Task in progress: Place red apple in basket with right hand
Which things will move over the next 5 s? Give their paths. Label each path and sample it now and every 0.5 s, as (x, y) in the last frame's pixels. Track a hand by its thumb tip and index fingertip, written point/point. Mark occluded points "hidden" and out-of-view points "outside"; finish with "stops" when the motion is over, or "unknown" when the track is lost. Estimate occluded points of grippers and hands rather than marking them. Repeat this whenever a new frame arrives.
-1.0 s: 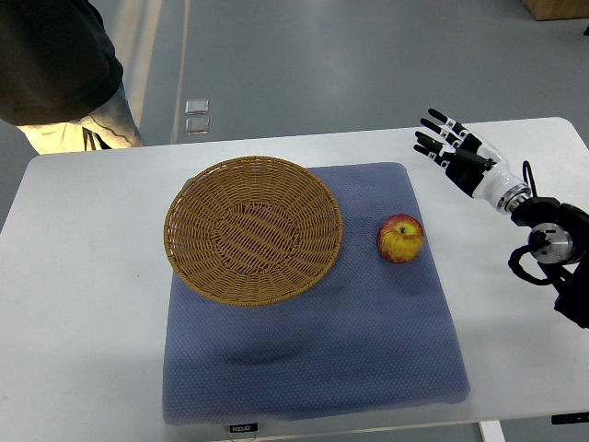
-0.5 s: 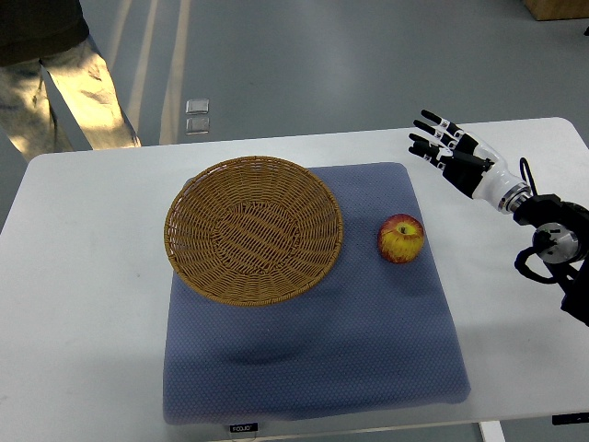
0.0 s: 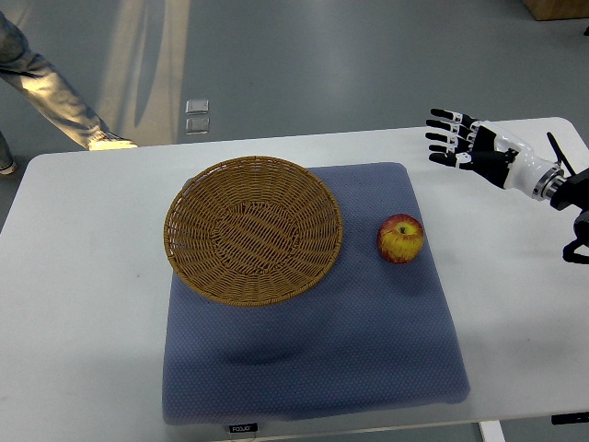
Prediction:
red-yellow apple: (400, 239) (400, 239) (400, 239) (400, 239) (401, 239) (399, 233) (377, 196) (309, 184) (248, 220) (244, 237) (241, 238)
black and white robot hand: (430, 157)/(429, 147) (423, 179)/(420, 150) (416, 222)/(405, 182) (418, 260)/(391, 213) (409, 261)/(387, 215) (401, 253)/(380, 212) (379, 216)/(357, 176) (313, 205)/(288, 164) (255, 242)/(223, 201) (263, 242)/(234, 203) (314, 162)/(313, 141)

